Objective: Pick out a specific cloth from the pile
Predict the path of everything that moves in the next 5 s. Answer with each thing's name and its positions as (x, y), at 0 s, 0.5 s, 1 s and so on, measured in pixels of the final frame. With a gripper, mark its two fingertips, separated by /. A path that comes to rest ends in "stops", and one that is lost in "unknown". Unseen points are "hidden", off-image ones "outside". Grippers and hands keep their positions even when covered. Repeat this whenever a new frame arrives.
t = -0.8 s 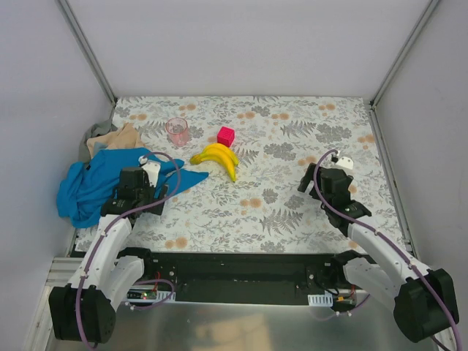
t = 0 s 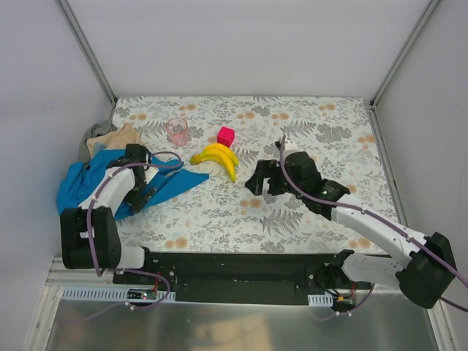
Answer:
bright blue cloth: (116, 183) (99, 134) (104, 117) (125, 133) (120, 132) (120, 132) (123, 141) (122, 146) stops
dark grey cloth: (101, 150) (111, 161) (116, 173) (114, 178) (114, 178) (107, 169) (122, 152) (141, 129) (217, 160) (243, 194) (241, 214)
tan cloth: (117, 142) (118, 135) (130, 130) (145, 129) (145, 129) (145, 128) (146, 128) hidden hidden hidden (148, 120)
pale blue-grey cloth: hidden hidden (109, 142) (113, 157) (113, 157) (109, 164) (113, 180) (127, 187) (134, 184) stops
left gripper: (154, 191)/(142, 183) (121, 129)/(108, 124) (108, 107)/(95, 104) (115, 124)/(101, 121) (116, 157)/(105, 154) (103, 160)/(94, 157) (91, 116)/(85, 112) (121, 73)/(116, 66) (211, 112)/(204, 111) (253, 145)/(244, 146) (259, 180)/(248, 182)
right gripper: (252, 192)/(271, 193) (223, 202)/(241, 199) (195, 210)/(214, 204) (170, 212)/(188, 205) (175, 215)/(193, 208) (190, 211)/(208, 205) (237, 190)/(254, 189) (289, 171)/(303, 177) (308, 168)/(322, 176) (314, 172)/(328, 180) (317, 176)/(331, 184)

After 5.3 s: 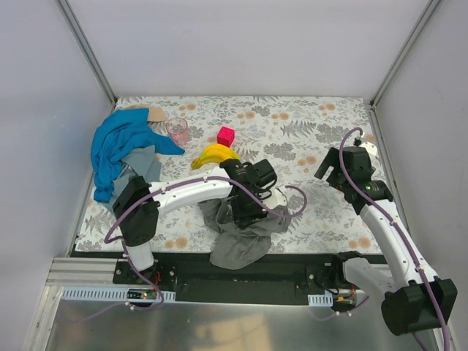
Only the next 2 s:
left gripper: (254, 220)/(241, 224) (243, 201)/(219, 208) (185, 151)/(166, 147) (165, 161)/(147, 159) (165, 165)/(147, 164)

